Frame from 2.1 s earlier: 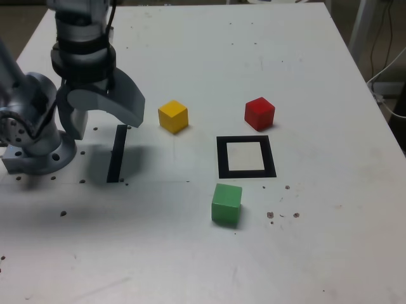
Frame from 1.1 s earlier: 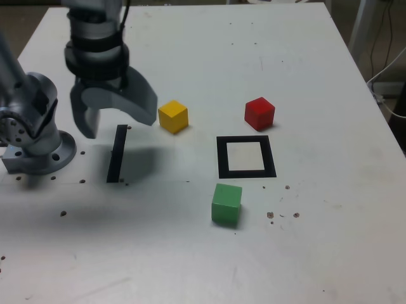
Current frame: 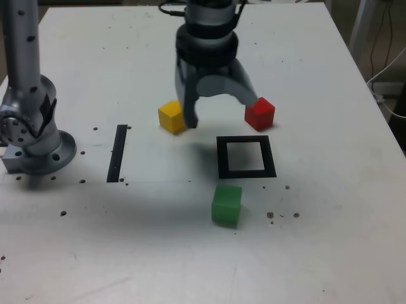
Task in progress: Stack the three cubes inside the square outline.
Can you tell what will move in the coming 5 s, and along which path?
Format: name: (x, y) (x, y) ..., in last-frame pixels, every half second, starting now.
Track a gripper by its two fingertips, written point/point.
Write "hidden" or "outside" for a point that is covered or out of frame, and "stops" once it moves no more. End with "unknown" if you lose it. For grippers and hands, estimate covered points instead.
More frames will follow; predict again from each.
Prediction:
red cube: (259, 114) (259, 114) (259, 114) (257, 113) (254, 112) (251, 111) (248, 120) (245, 135) (244, 142) (244, 144) (243, 146)
gripper: (245, 115)/(192, 118) (268, 114)/(221, 121) (278, 110)/(236, 117) (271, 121)/(243, 125) (257, 123)/(246, 125) (254, 123)/(242, 124) (244, 130)/(231, 131) (247, 149)/(232, 149) (247, 158)/(232, 157) (277, 158)/(227, 155) (267, 134)/(217, 133)

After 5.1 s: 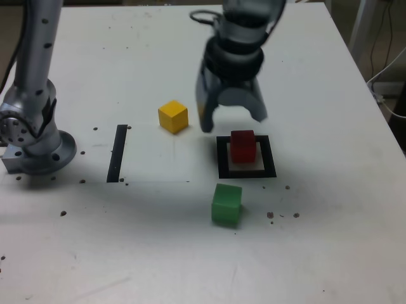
yellow cube: (173, 117) (173, 117) (173, 117) (173, 117) (175, 117) (179, 117) (203, 99) (227, 100) (238, 115) (242, 125) (243, 128)
gripper: (259, 124)/(208, 122) (203, 110)/(155, 109) (196, 121)/(154, 123) (191, 122)/(156, 124) (173, 129)/(160, 129) (179, 129)/(167, 129) (203, 110)/(189, 111) (233, 113)/(218, 112) (240, 128)/(225, 126) (243, 140)/(228, 137) (278, 146)/(228, 137)

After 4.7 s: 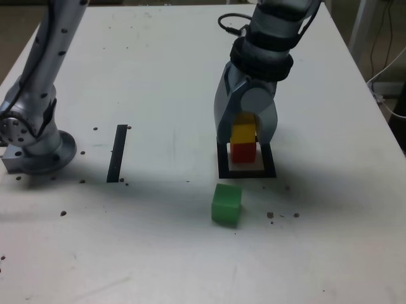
green cube: (226, 203) (226, 203) (226, 203) (226, 203) (226, 203) (226, 203) (226, 203) (223, 205) (218, 165) (227, 132) (240, 103)
gripper: (244, 141)/(229, 139) (280, 147)/(228, 137) (278, 118)/(223, 113) (259, 136)/(198, 128) (255, 186)/(193, 174) (254, 219)/(199, 203) (224, 223)/(207, 218) (221, 223)/(208, 219) (215, 197)/(201, 193) (228, 126)/(213, 125) (241, 113)/(228, 112)

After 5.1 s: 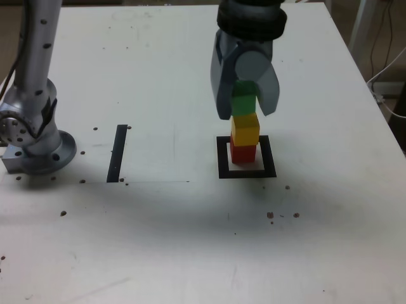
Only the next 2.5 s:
green cube: (243, 98) (247, 104) (250, 109) stops
gripper: (244, 115)/(230, 114) (251, 124)/(236, 123) (287, 126)/(230, 121) (280, 114)/(222, 111) (220, 92)/(160, 89) (157, 119)/(98, 112)

